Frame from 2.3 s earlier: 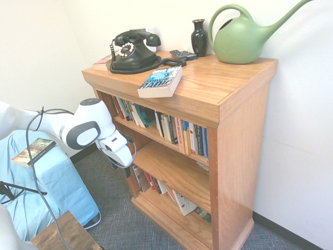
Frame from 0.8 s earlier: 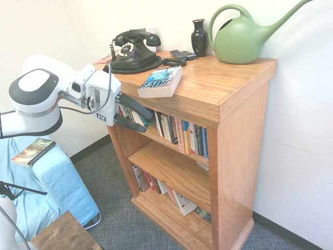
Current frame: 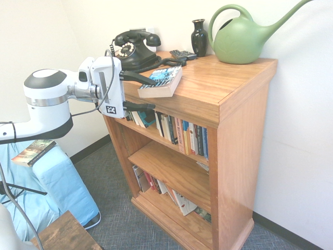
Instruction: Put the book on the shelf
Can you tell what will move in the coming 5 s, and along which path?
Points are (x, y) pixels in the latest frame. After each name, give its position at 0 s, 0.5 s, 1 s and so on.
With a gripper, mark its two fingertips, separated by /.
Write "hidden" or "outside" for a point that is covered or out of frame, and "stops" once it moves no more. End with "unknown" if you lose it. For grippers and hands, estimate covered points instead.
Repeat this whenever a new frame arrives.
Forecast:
blue Darwin's Radio paperback book: (161, 82) (161, 82) (161, 82) (162, 82) (152, 79) (132, 78) (90, 105) (80, 126) (91, 129) (103, 130) (116, 130)
gripper: (154, 84)/(154, 105) (165, 75)/(165, 97) (166, 75)/(165, 97) (167, 82)/(166, 93) (165, 86)/(165, 91) (137, 87)/(137, 91) (92, 121)/(91, 123) (81, 143)/(79, 144) (92, 147)/(89, 147) (104, 146)/(101, 147) (122, 145)/(119, 146)

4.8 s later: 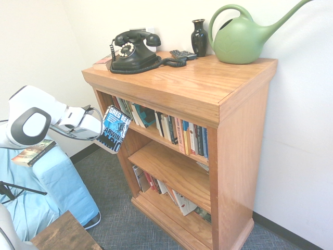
blue Darwin's Radio paperback book: (112, 129) (121, 131) (125, 135) (127, 140) (127, 132) (127, 124) (128, 123) (131, 124) (134, 125) (136, 121) (139, 119)
gripper: (114, 145)/(111, 146) (123, 146)/(120, 146) (132, 151)/(129, 151) (129, 155)/(127, 155) (131, 147)/(129, 147) (126, 138)/(124, 138) (133, 143)/(131, 143) (137, 140)/(135, 141) (138, 139)/(136, 139) (139, 136)/(137, 136) (140, 131)/(137, 131)

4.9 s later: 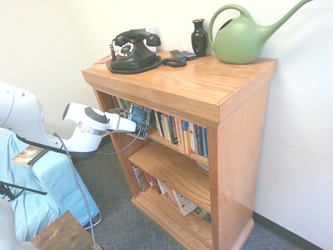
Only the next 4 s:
blue Darwin's Radio paperback book: (138, 120) (139, 117) (140, 115) (142, 115) (144, 116) (144, 116) (145, 117) stops
gripper: (140, 132)/(138, 132) (140, 127)/(138, 127) (142, 126)/(140, 126) (144, 126)/(142, 126) (145, 126)/(143, 126) (145, 126)/(143, 126) (146, 126)/(141, 125) (146, 126)/(136, 126) (133, 132)/(123, 132)

